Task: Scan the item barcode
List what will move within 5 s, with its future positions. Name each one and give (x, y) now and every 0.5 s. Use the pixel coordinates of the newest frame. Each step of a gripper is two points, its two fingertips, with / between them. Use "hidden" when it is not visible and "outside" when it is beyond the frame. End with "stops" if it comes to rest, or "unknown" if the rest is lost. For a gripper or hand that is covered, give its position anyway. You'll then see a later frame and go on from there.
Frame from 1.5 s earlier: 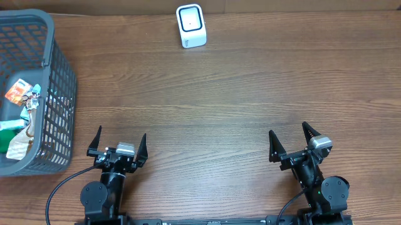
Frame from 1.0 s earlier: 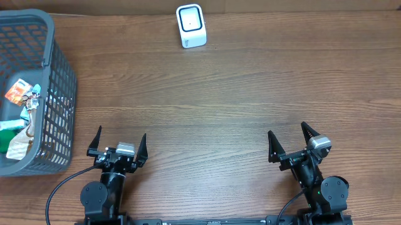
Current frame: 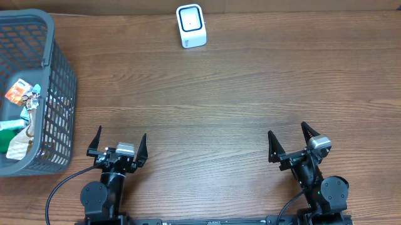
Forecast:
robot's left gripper: (104, 128)/(139, 134) (113, 129)/(146, 133) (94, 105)/(133, 110) (89, 50)/(128, 48) outside/(23, 36) outside outside/(16, 85) (10, 111)/(33, 96) (25, 120)/(45, 105) (30, 119)/(48, 108) (42, 120)/(53, 113)

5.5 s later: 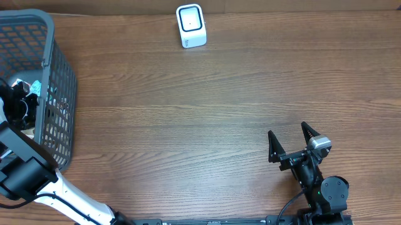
beige and brown snack pouch: (28, 125) (32, 96) (36, 68) (64, 46) (159, 62) (193, 88) (203, 101) (216, 113) (221, 116) stops
robot's left gripper: (46, 119)/(50, 116) (20, 95)/(20, 95) outside (48, 10)/(49, 10) (180, 35)/(180, 35) (201, 71)/(201, 71) (213, 85)/(213, 84) (204, 95)/(229, 85) (104, 39)/(140, 28) outside/(9, 70) outside/(4, 100)

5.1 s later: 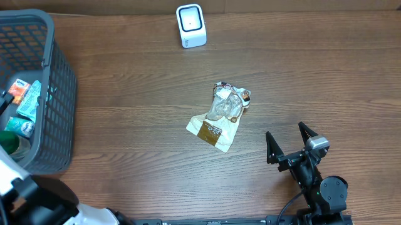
jar with green lid: (13, 144) (13, 147) (13, 147) (13, 147) (13, 147) (13, 147) (11, 131) (3, 94) (10, 42) (96, 32) (162, 66)
robot's left gripper: outside/(2, 108) outside/(11, 133) outside/(10, 131) outside/(19, 137) outside/(17, 136) (3, 155)/(13, 142) (6, 148)/(15, 135) outside outside (92, 32)/(111, 29) (162, 70)/(177, 70)

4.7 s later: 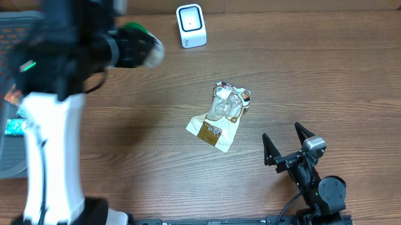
jar with green lid: (143, 45) (174, 79) (186, 97) (184, 101) stops
robot's left gripper: (132, 46)/(150, 45) (171, 76)/(185, 77) (180, 93)/(193, 94) (170, 101)/(198, 107) (158, 58)/(192, 61) (31, 37)/(75, 20) outside outside/(18, 86) (15, 93)/(39, 80) (23, 99)/(47, 89) (30, 105)/(46, 99)

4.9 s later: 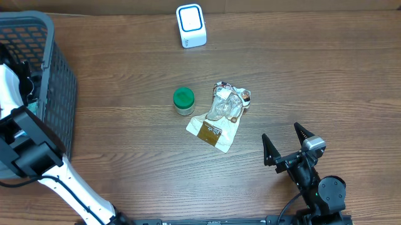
long light teal packet: (33, 103) (34, 105) (35, 107) (41, 106) (44, 105) (44, 105) (44, 106) (43, 105) (49, 99) (86, 82) (136, 98)
robot's left gripper: (29, 104)/(48, 97) (38, 105)/(38, 105) (40, 109)/(40, 109) outside outside (16, 101)/(33, 85) (46, 117)/(60, 104) (51, 110)/(52, 108) (26, 93)/(27, 92) (50, 69)/(51, 68) (144, 113)/(146, 112)

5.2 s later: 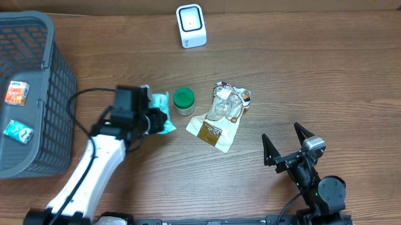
long light teal packet: (160, 113) (169, 115) stops
small teal tissue pack: (18, 131) (18, 131) hidden (18, 131) (18, 131) (19, 130) (19, 130) (20, 130) (20, 128) hidden (58, 121)
robot's left gripper: (158, 118)/(161, 117) (156, 130)/(171, 125) (82, 74)/(117, 62) outside/(7, 77) outside/(11, 110) (10, 134)/(20, 125) (18, 131)/(22, 127) (21, 131)/(21, 131) (20, 125)/(20, 125) outside outside

